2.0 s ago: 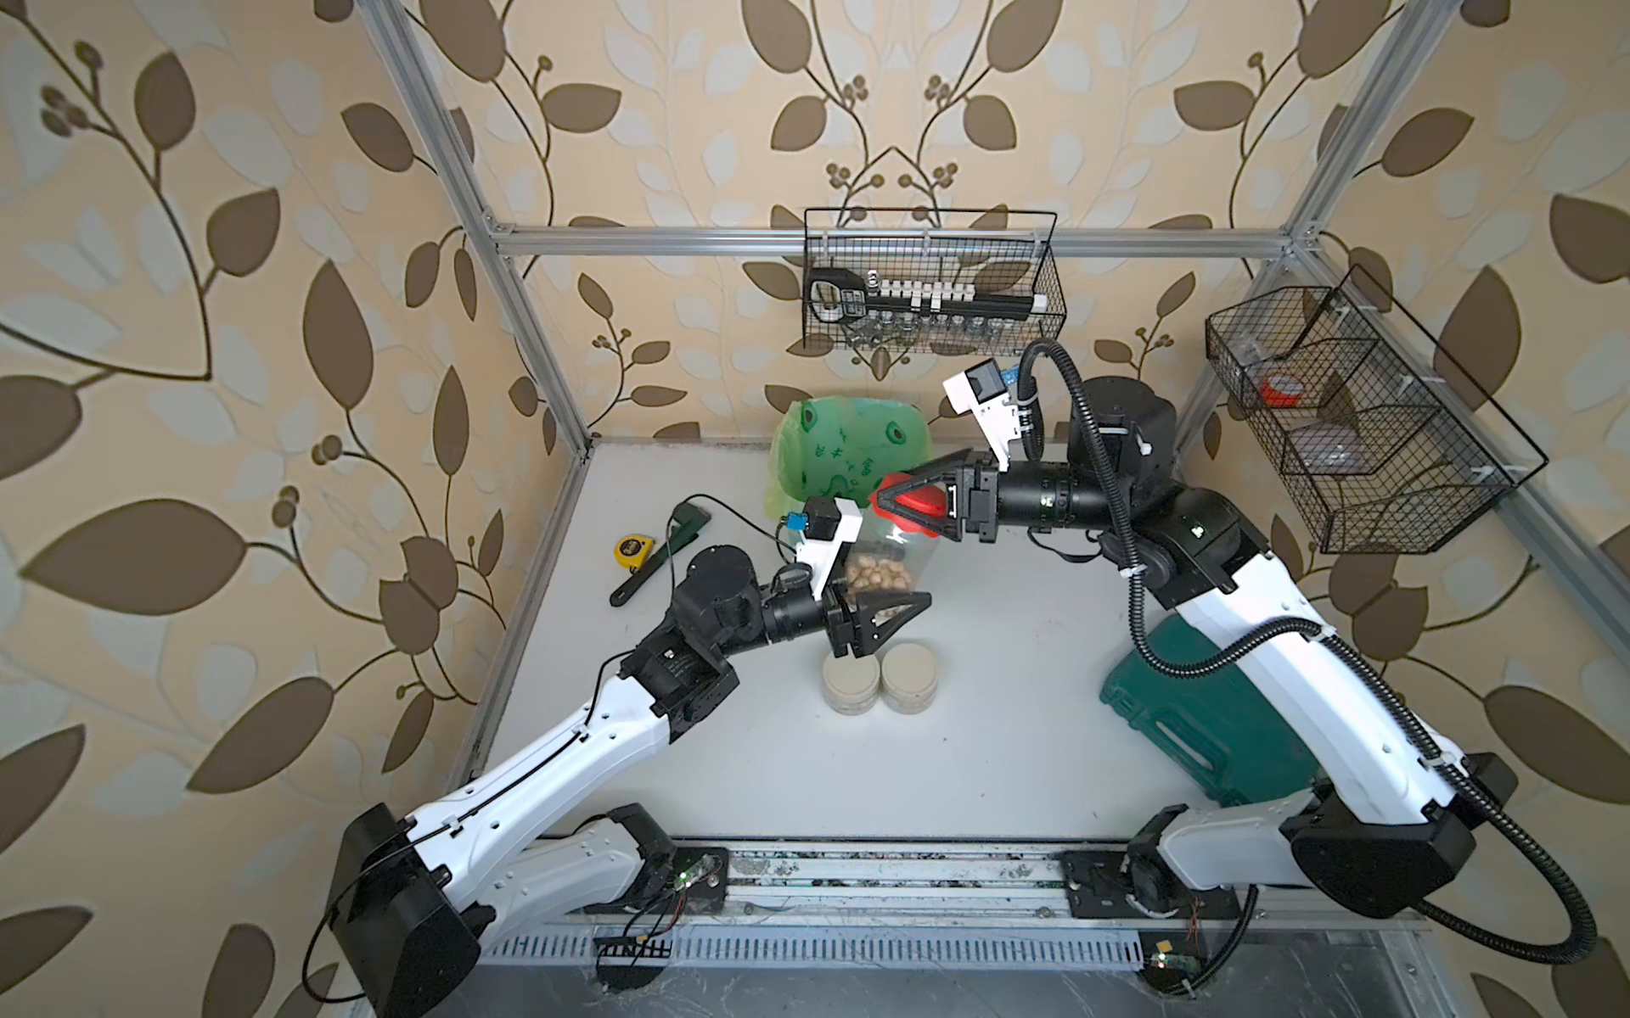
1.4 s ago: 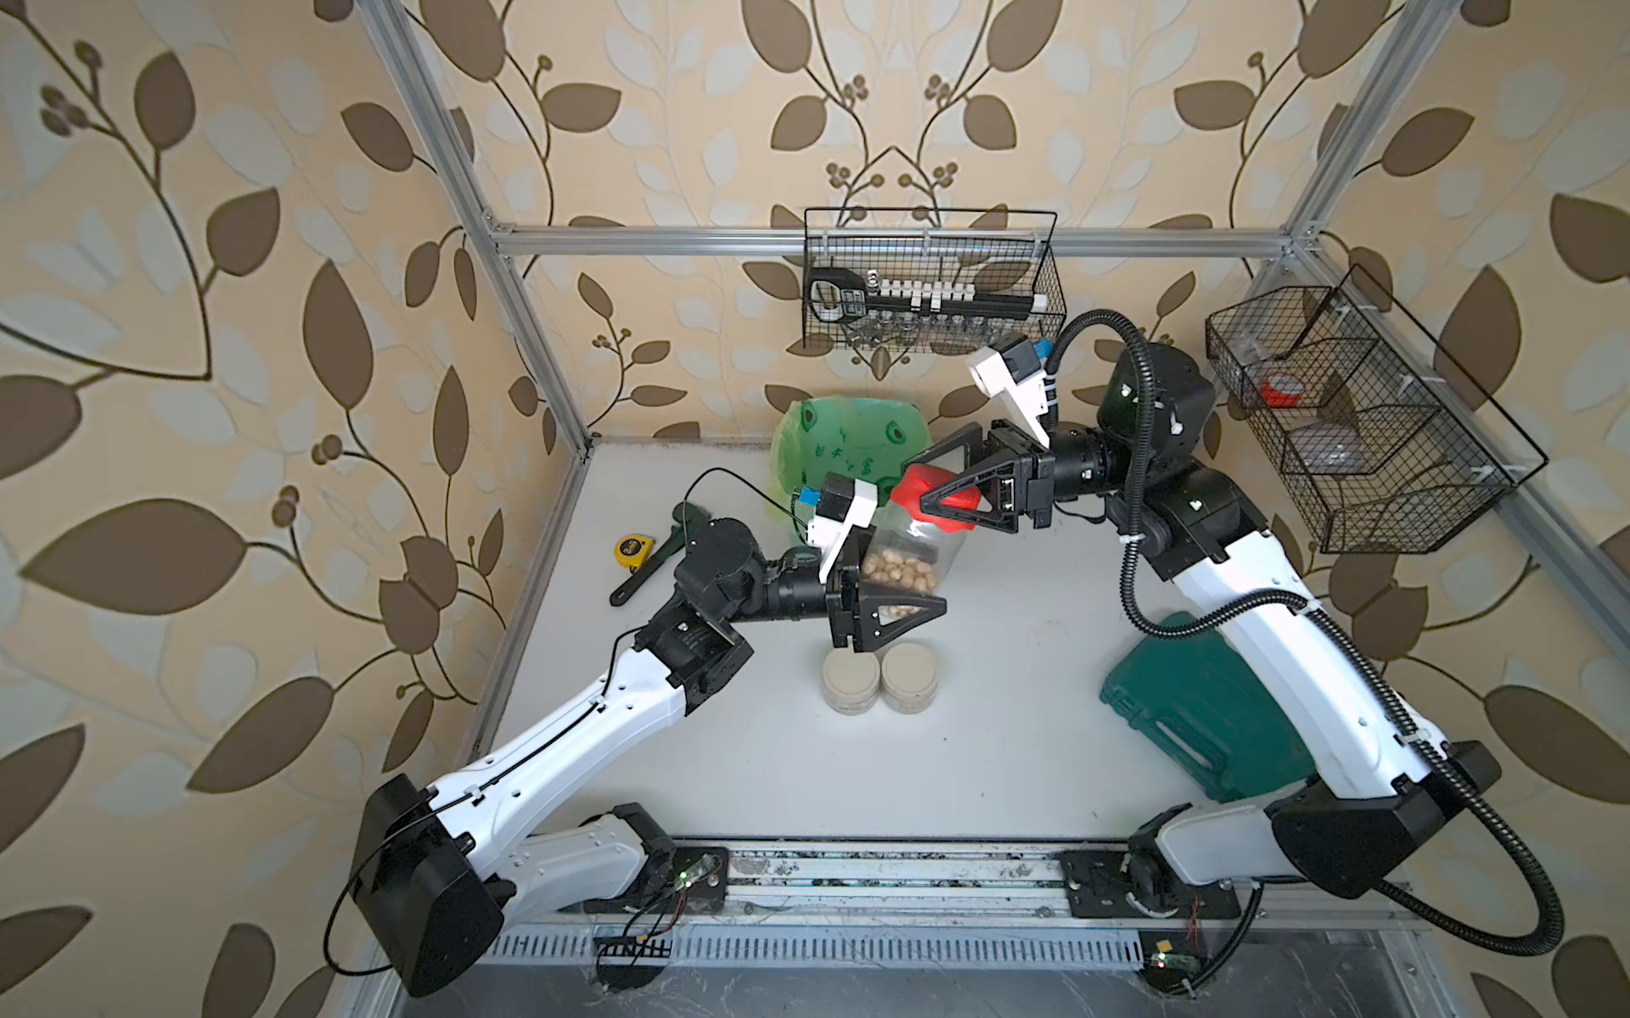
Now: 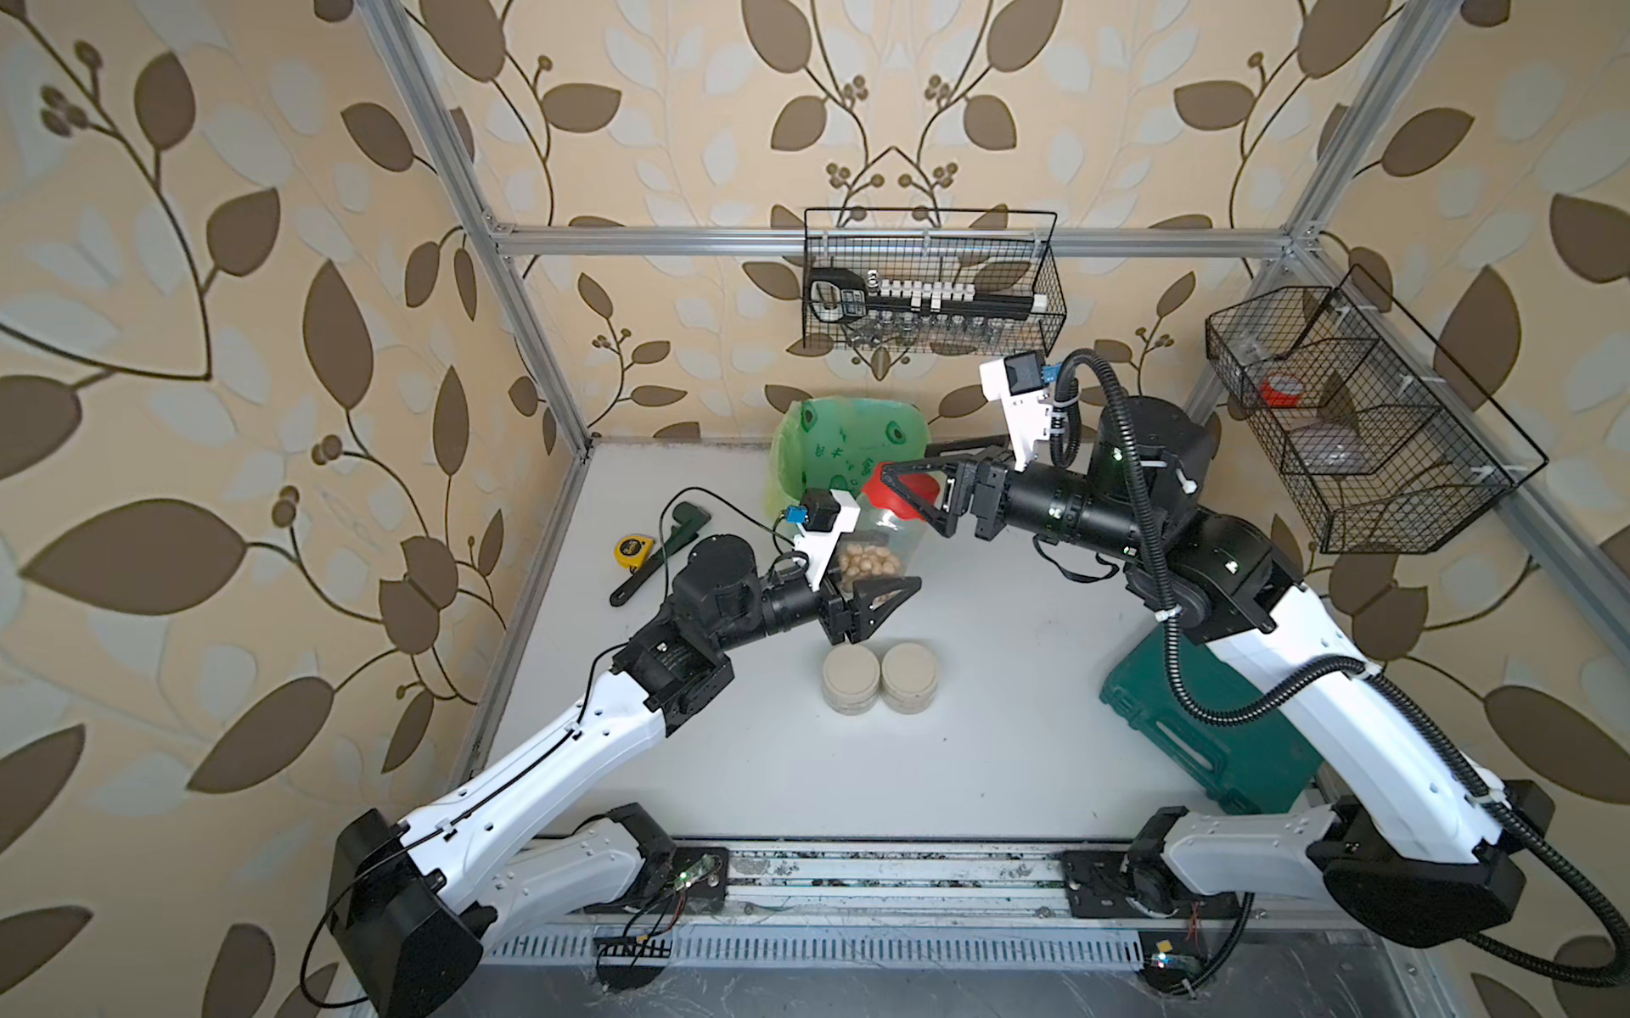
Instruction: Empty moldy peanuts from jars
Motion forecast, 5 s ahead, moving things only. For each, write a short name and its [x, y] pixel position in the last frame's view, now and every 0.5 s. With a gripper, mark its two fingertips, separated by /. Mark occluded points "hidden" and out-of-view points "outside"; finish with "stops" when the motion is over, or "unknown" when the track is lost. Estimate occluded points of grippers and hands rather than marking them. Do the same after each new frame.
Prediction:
clear plastic jar: [881, 529] [875, 533] [868, 533] [862, 528] [871, 529] [882, 534] [893, 540] [901, 546] [896, 552] [851, 566] [805, 580]
red jar lid: [899, 491] [891, 496] [884, 496] [877, 488] [888, 492] [902, 491] [914, 487] [935, 477] [988, 445] [1013, 510] [1038, 574]
peanuts: [868, 562] [864, 566] [858, 566] [852, 561] [859, 562] [868, 569] [877, 578] [883, 586] [879, 590] [839, 603] [799, 617]
robot's left gripper: [889, 540]/[918, 582] [886, 545]/[916, 585] [870, 538]/[903, 578] [868, 534]/[902, 575] [876, 537]/[909, 577] [888, 543]/[918, 586] [892, 547]/[920, 590] [916, 569]/[935, 614] [905, 570]/[927, 614] [833, 571]/[865, 616] [790, 584]/[828, 624]
robot's right gripper: [885, 472]/[925, 454] [855, 475]/[898, 457] [880, 485]/[924, 467] [874, 494]/[912, 478] [862, 490]/[901, 477] [856, 485]/[891, 475] [861, 484]/[887, 474] [887, 471]/[890, 462] [950, 432]/[953, 425] [1014, 464]/[1039, 463] [1043, 566]/[1076, 571]

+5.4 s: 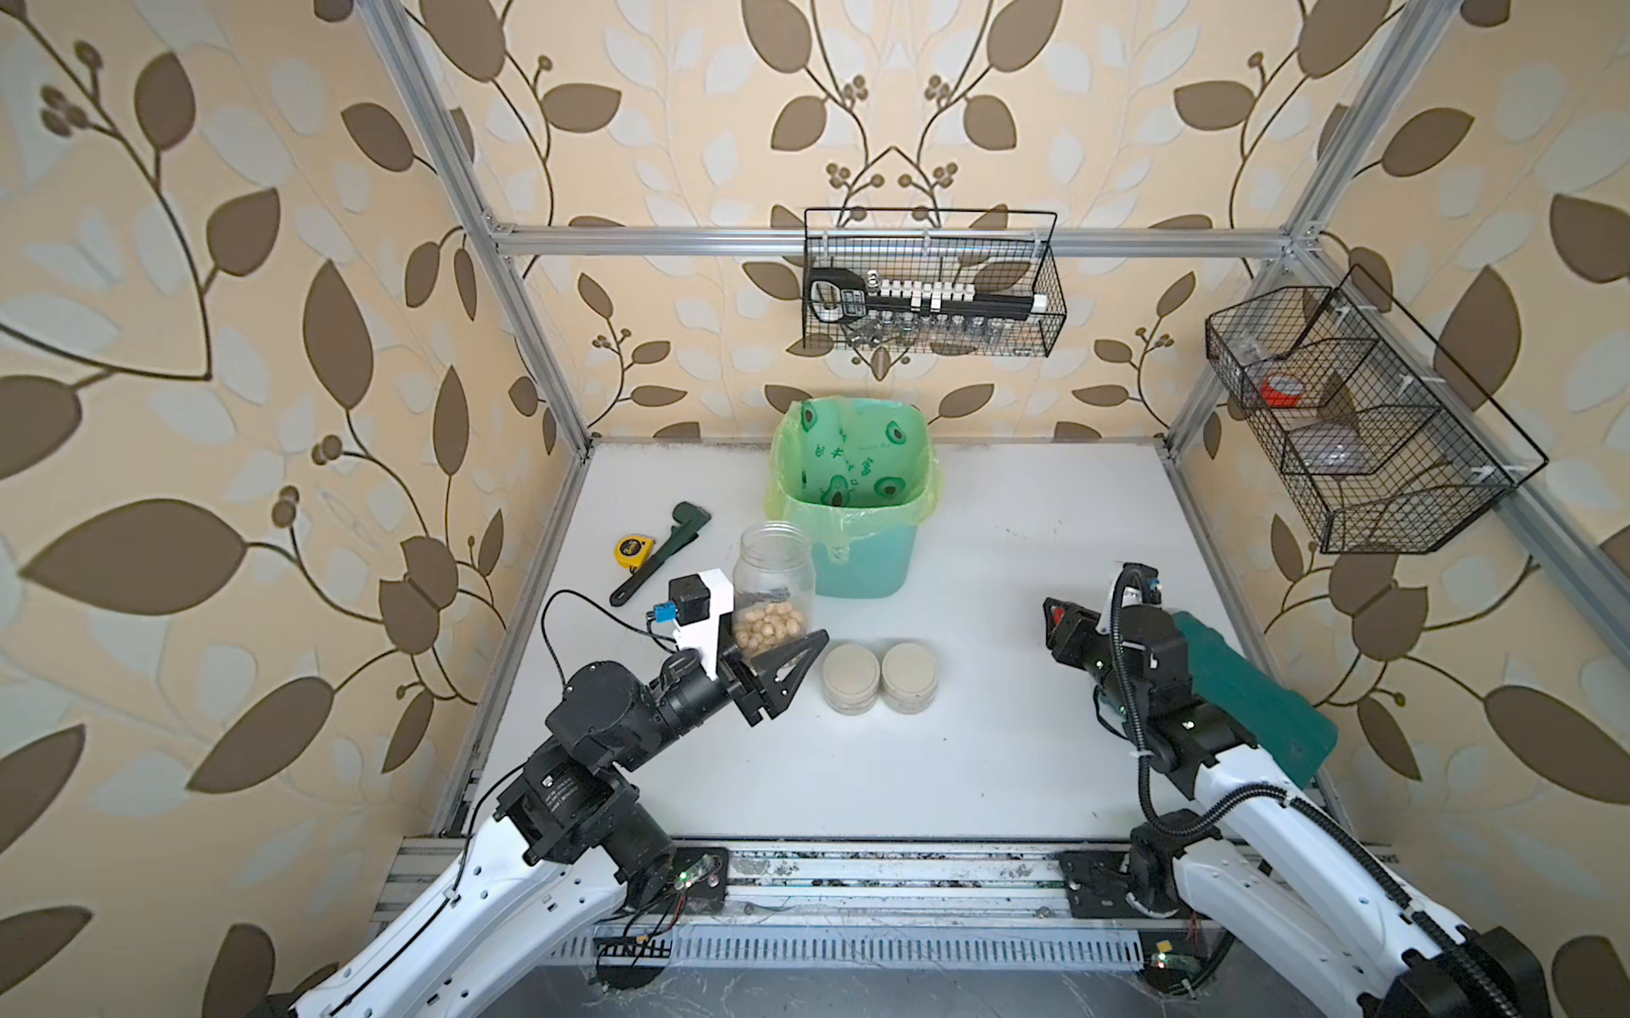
clear plastic jar: [772, 590] [764, 601] [764, 611] [765, 610] [768, 607] [775, 603] [801, 590] [833, 567] [842, 554] stops
red jar lid: [1057, 621] hidden hidden hidden hidden [1034, 677] stops
peanuts: [769, 626] [762, 639] [762, 649] [762, 649] [762, 649] [767, 646] [793, 633] [824, 608] stops
robot's left gripper: [790, 592]/[825, 631] [786, 606]/[818, 646] [784, 616]/[816, 654] [783, 620]/[815, 656] [779, 620]/[812, 656] [792, 619]/[824, 657] [824, 612]/[850, 653] [856, 583]/[879, 627] [864, 569]/[883, 620] [873, 566]/[888, 622] [879, 568]/[892, 623]
robot's right gripper: [1049, 603]/[1080, 614] [1017, 633]/[1049, 643] [1029, 649]/[1061, 663] [1023, 646]/[1067, 666] [1013, 630]/[1072, 654] [986, 602]/[1037, 605] [984, 591]/[1019, 569] [983, 577]/[973, 537] [910, 605]/[883, 545] [836, 594]/[822, 526] [815, 588]/[805, 518]

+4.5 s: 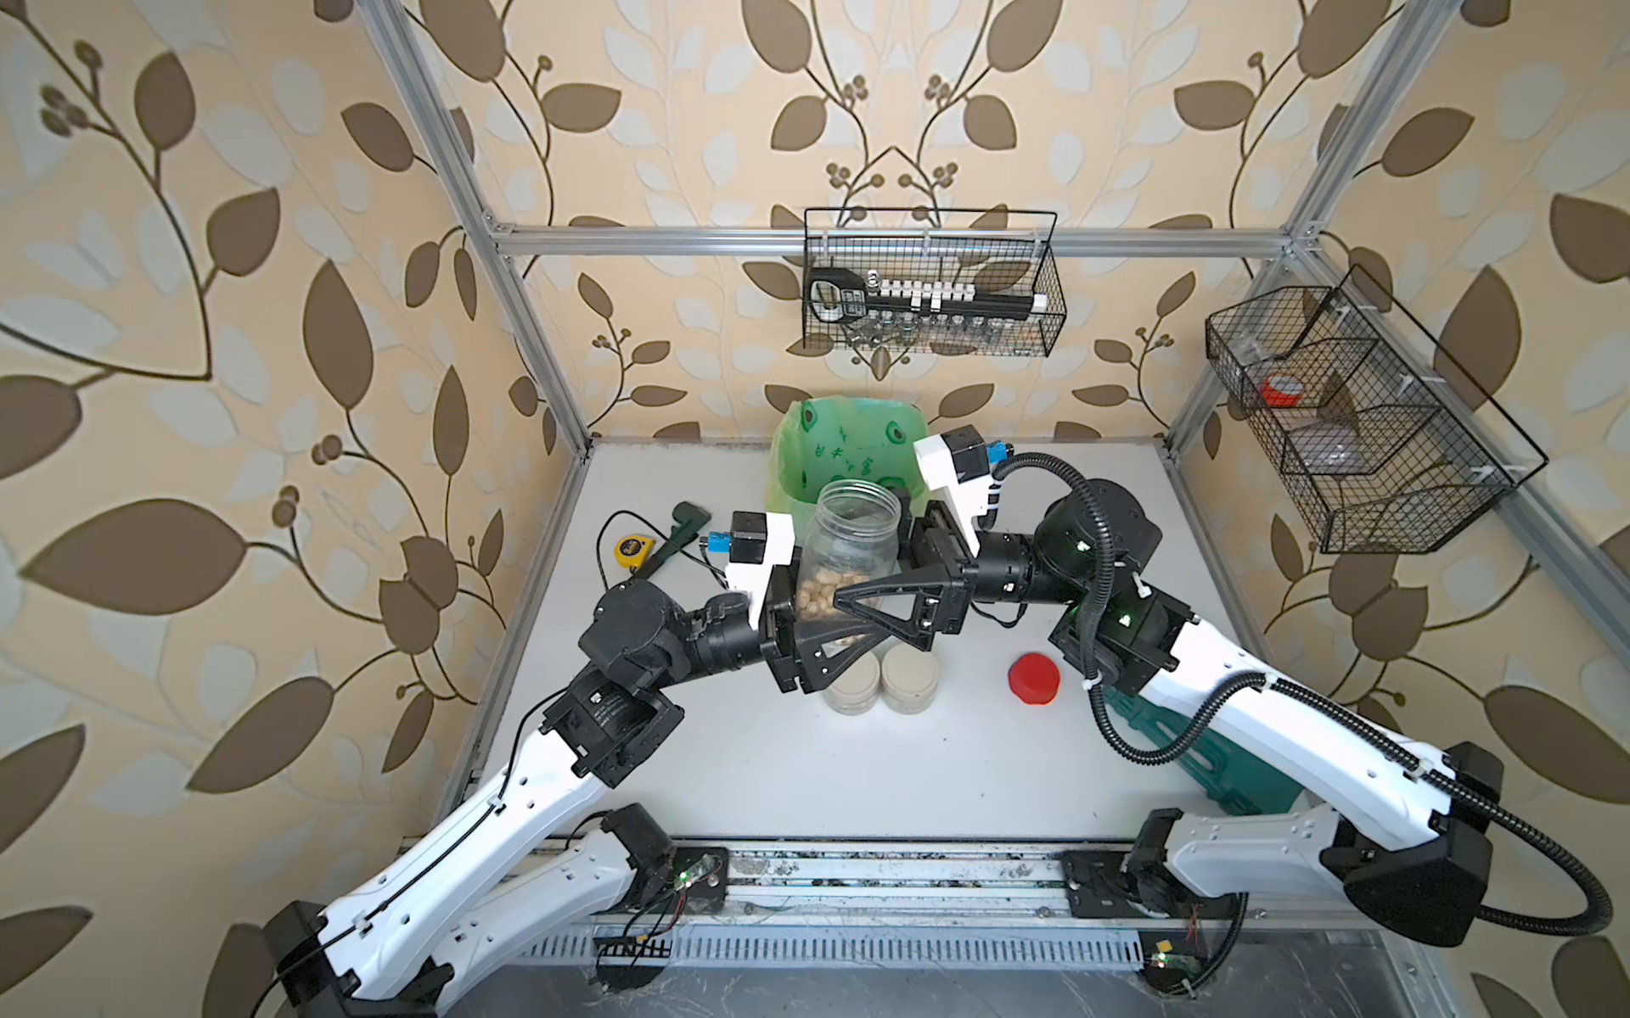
clear plastic jar: [846, 552] [848, 553] [846, 555] [877, 548] [936, 500] [934, 478] [928, 458] [923, 442] stops
peanuts: [830, 596] [833, 599] [833, 603] [866, 598] [930, 543] hidden hidden hidden hidden hidden hidden
robot's left gripper: [873, 566]/[888, 622] [879, 568]/[892, 623] [879, 570]/[891, 628] [874, 573]/[894, 647] [831, 611]/[869, 659] [780, 667]/[833, 692] [771, 682]/[823, 706] [770, 686]/[822, 710] stops
robot's right gripper: [836, 594]/[822, 526] [815, 588]/[805, 518] [809, 573]/[804, 525] [832, 554]/[833, 514] [893, 482]/[925, 467] [906, 467]/[948, 440] [877, 451]/[908, 410] [879, 450]/[892, 407] [890, 439]/[889, 397] [900, 437]/[892, 396] [901, 449]/[887, 410]

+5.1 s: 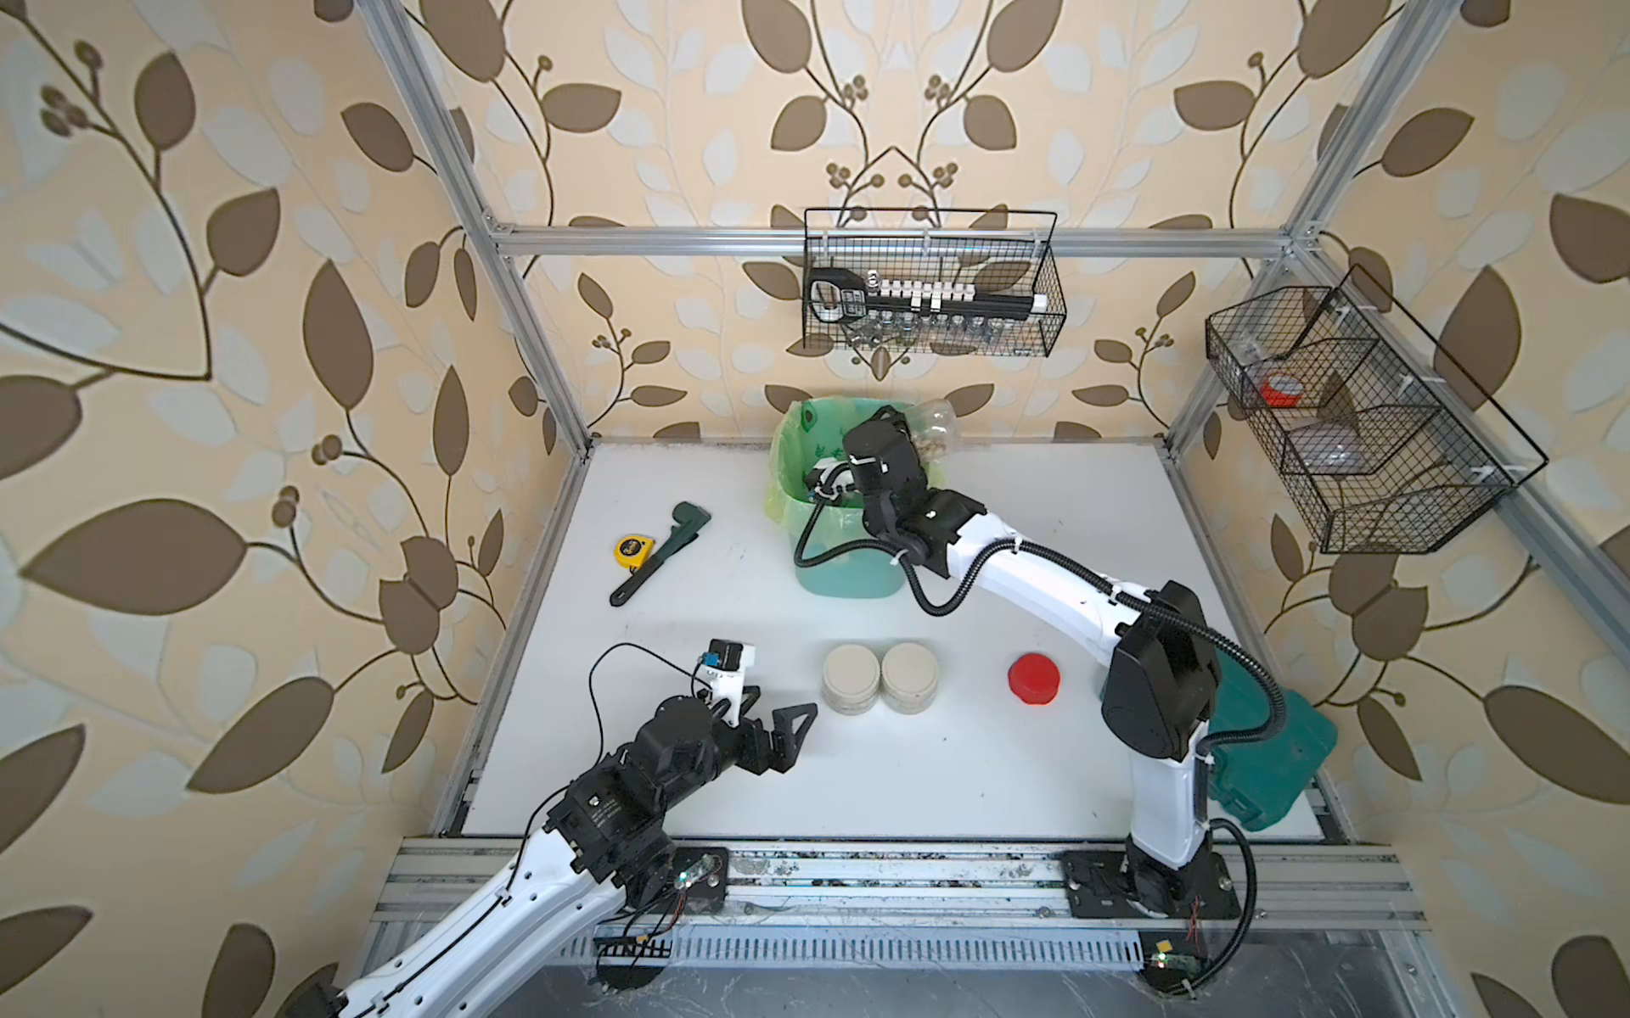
clear plastic jar: [914, 435] [917, 433] [942, 428] [1006, 379] [978, 389] [965, 407] [942, 425] [937, 418] stops
robot's right gripper: [903, 448]/[888, 409] [905, 446]/[890, 407] [901, 435]/[911, 389] [963, 387]/[1007, 354] [937, 399]/[975, 368] [907, 409]/[943, 369] [889, 428]/[904, 383] [902, 419]/[903, 375] [913, 423]/[901, 382] stops

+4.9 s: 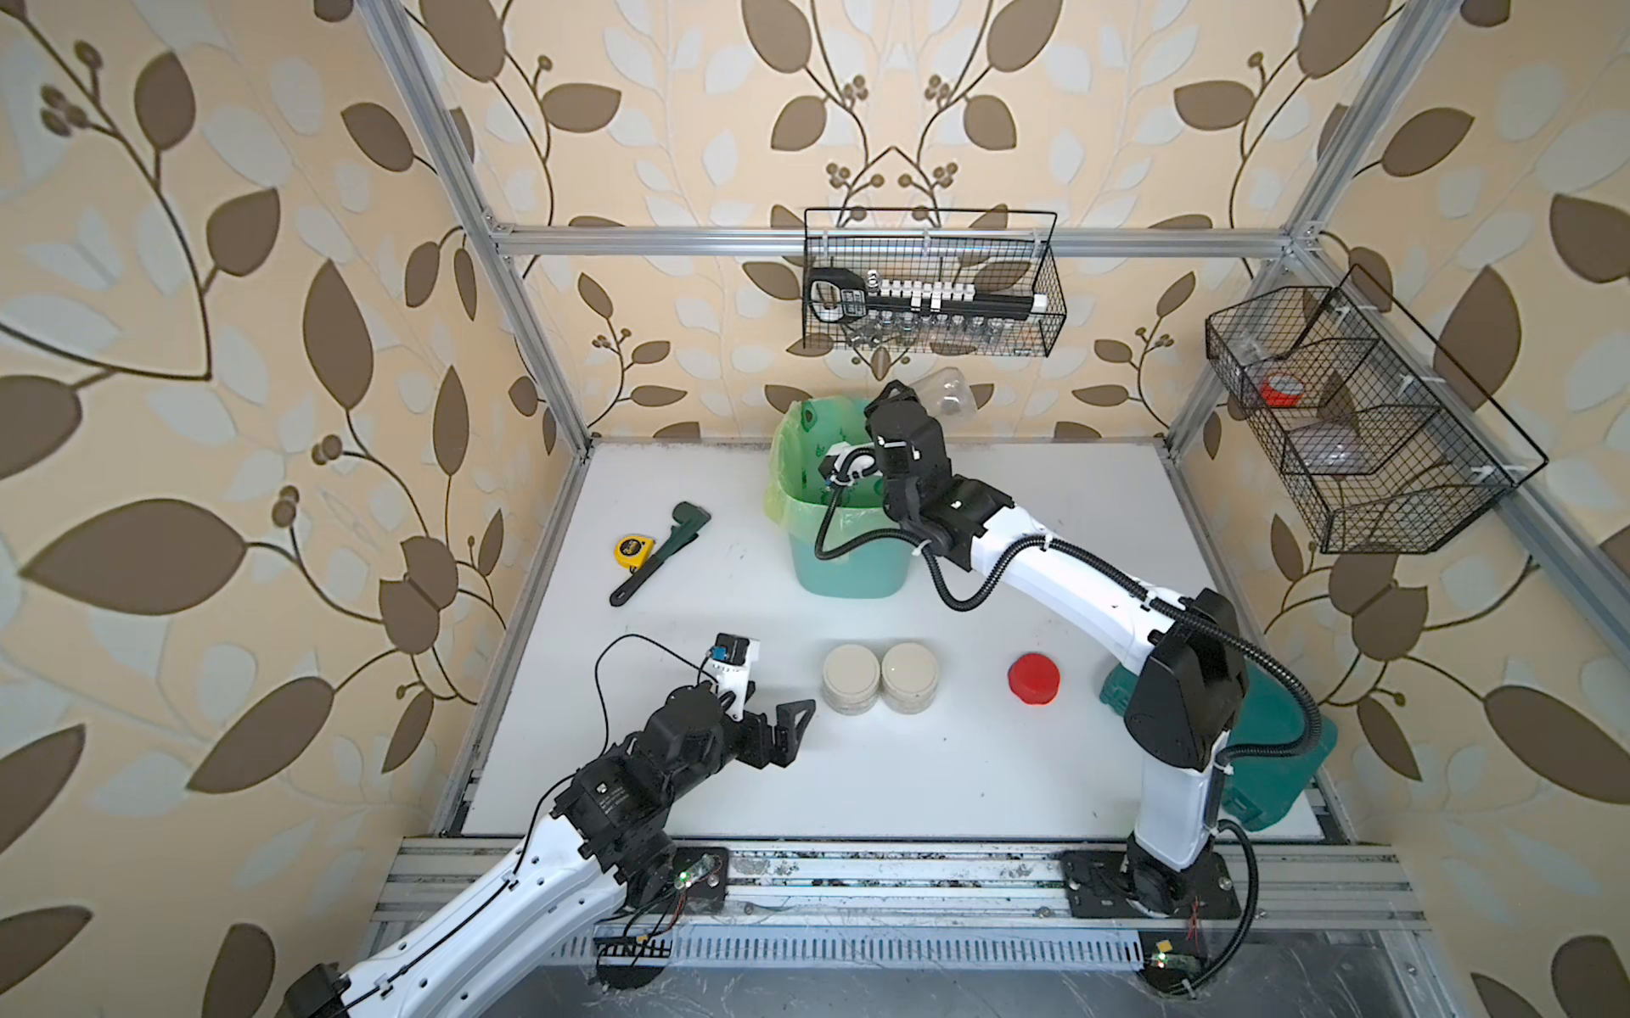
clear plastic jar: [930, 410] [927, 410] [943, 398] [984, 374] [983, 383] [945, 416] [929, 416] [925, 407] [939, 419] [951, 545] [946, 653]
robot's left gripper: [755, 687]/[812, 706] [755, 687]/[812, 706] [755, 687]/[812, 706] [755, 688]/[812, 706] [755, 688]/[812, 707] [755, 688]/[812, 707] [755, 688]/[812, 707] [755, 688]/[812, 707] [756, 688]/[812, 707] [760, 652]/[817, 668] [817, 629]/[860, 664]
robot's right gripper: [915, 423]/[895, 385] [917, 426]/[893, 390] [904, 392]/[909, 347] [935, 379]/[978, 345] [944, 382]/[981, 354] [888, 416]/[913, 371] [912, 427]/[899, 386] [915, 417]/[890, 381] [897, 412]/[908, 363] [921, 556]/[950, 504] [914, 709]/[915, 653]

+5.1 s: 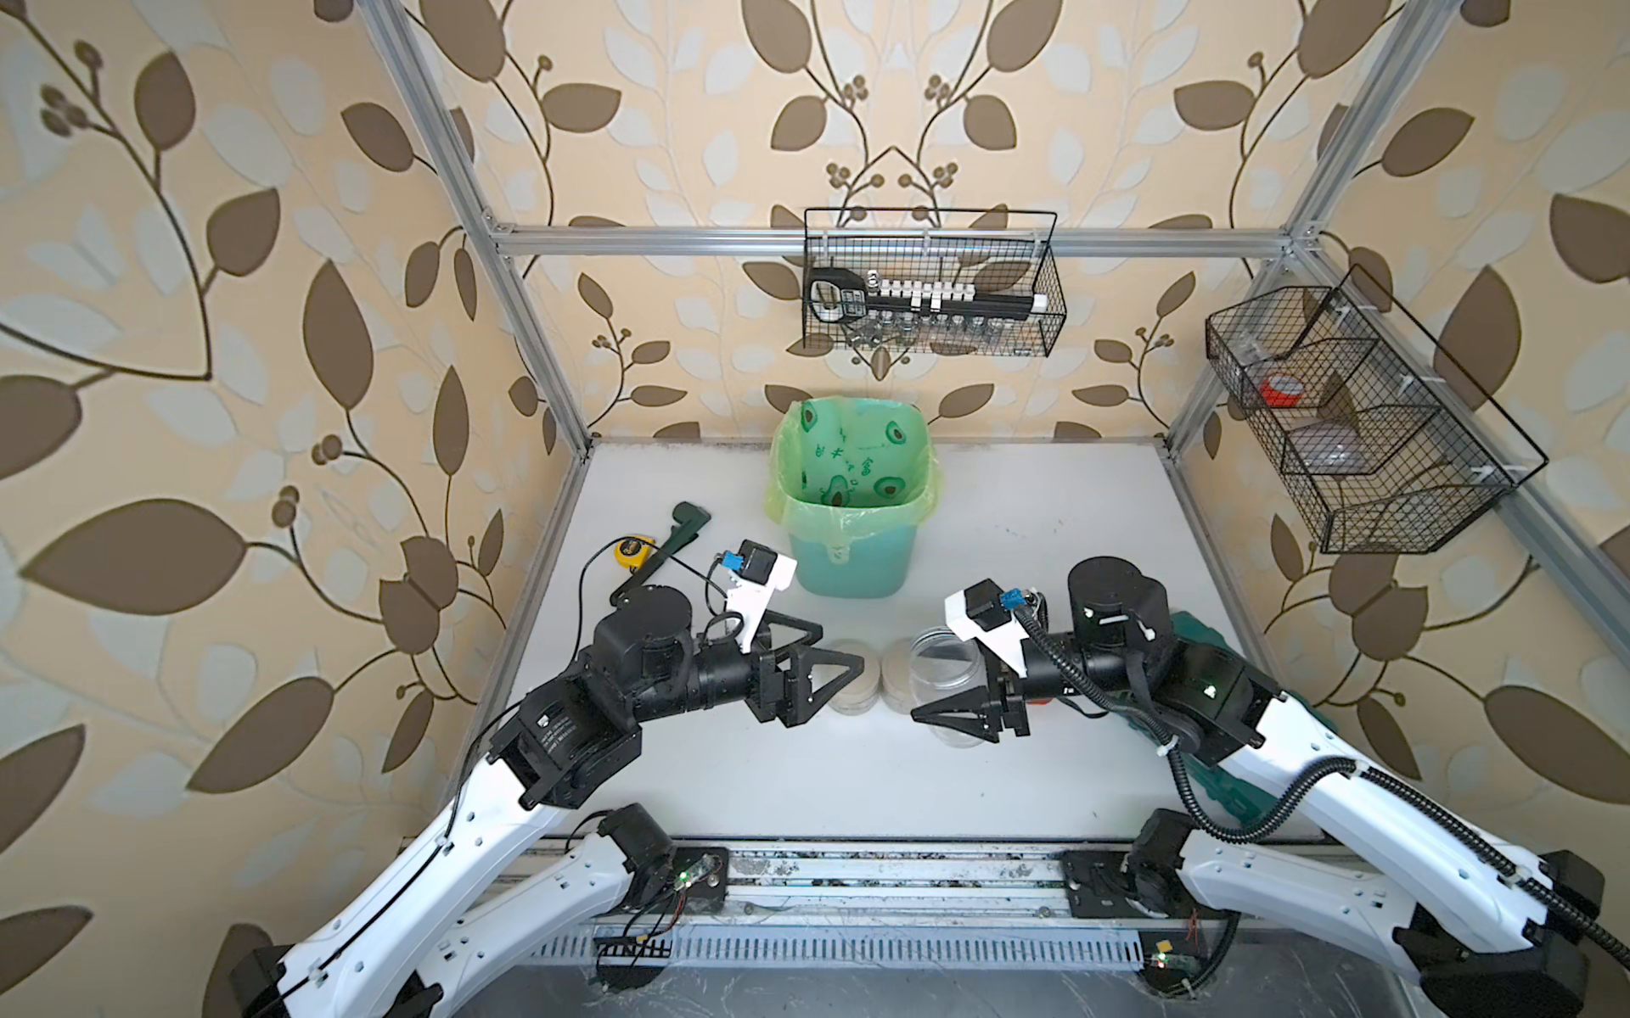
clear plastic jar: [945, 672] [924, 668] [903, 665] [885, 662] [867, 659] [810, 647] [784, 651] [781, 652] [784, 645] stops
robot's left gripper: [824, 632]/[863, 664] [855, 616]/[897, 623] [866, 639]/[899, 640] [871, 647]/[878, 648] [856, 645]/[861, 646] [771, 631]/[775, 632] [758, 639]/[762, 640] [761, 625]/[765, 626] [757, 616]/[786, 623] [709, 599]/[782, 609] [712, 661]/[776, 663]
robot's right gripper: [913, 711]/[912, 654] [885, 698]/[889, 646] [869, 693]/[880, 642] [862, 702]/[883, 634] [875, 692]/[907, 625] [939, 630]/[998, 588] [941, 630]/[1001, 591] [939, 631]/[999, 591] [937, 631]/[997, 592] [931, 648]/[989, 610] [909, 698]/[958, 655]

